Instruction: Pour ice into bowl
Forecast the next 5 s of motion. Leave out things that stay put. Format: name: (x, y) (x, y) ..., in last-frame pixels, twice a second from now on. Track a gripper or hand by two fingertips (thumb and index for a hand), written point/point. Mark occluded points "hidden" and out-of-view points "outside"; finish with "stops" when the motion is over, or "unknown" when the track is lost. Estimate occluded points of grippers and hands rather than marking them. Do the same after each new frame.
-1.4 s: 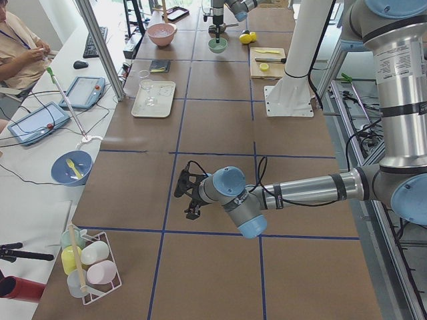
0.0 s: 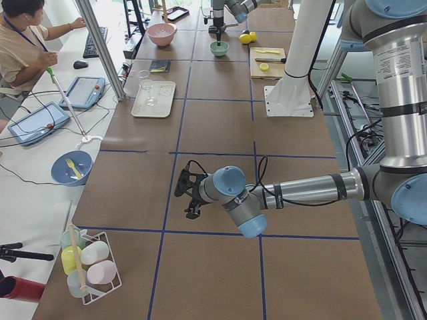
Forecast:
hand on the right: (84, 25)/(87, 22) (70, 26)/(71, 23) (56, 28)/(55, 25) (44, 29)/(41, 26) (42, 28)/(40, 23) (40, 27)/(38, 21) (38, 26)/(38, 20) (40, 25)/(39, 21) (41, 25)/(39, 20) (41, 24)/(38, 19) (40, 28)/(38, 24)
robot's left gripper: (187, 211)/(193, 189) (186, 210)/(193, 189) (187, 220)/(195, 199) (182, 243)/(190, 220) (174, 224)/(183, 201) (182, 225)/(190, 201) (201, 210)/(206, 188) (201, 204)/(206, 183) (202, 208)/(207, 186) (199, 219)/(205, 196) (196, 232)/(200, 207)
robot's right gripper: (220, 45)/(220, 43) (216, 33)/(216, 30) (213, 20)/(213, 17) (211, 8)/(209, 3) (212, 6)/(209, 0) (216, 6)/(214, 1) (217, 7)/(215, 2) (216, 7)/(214, 2) stops

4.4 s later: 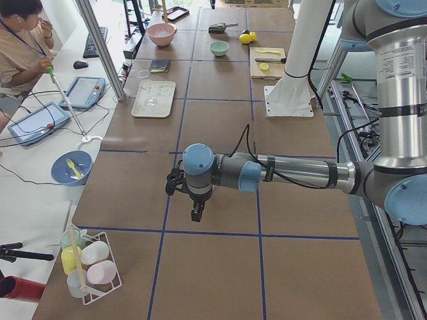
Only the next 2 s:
hand on the left: (50, 59)/(53, 63) (50, 60)/(53, 64) (51, 62)/(54, 68) (51, 64)/(55, 71) (51, 66)/(55, 73)
hand on the right: (41, 24)/(39, 19) (39, 26)/(37, 22) (45, 38)/(41, 37) (50, 50)/(46, 52) (53, 58)/(49, 63)
robot's left gripper: (199, 217)/(205, 195) (196, 232)/(200, 207) (188, 227)/(193, 203) (185, 227)/(190, 203) (189, 235)/(195, 211)

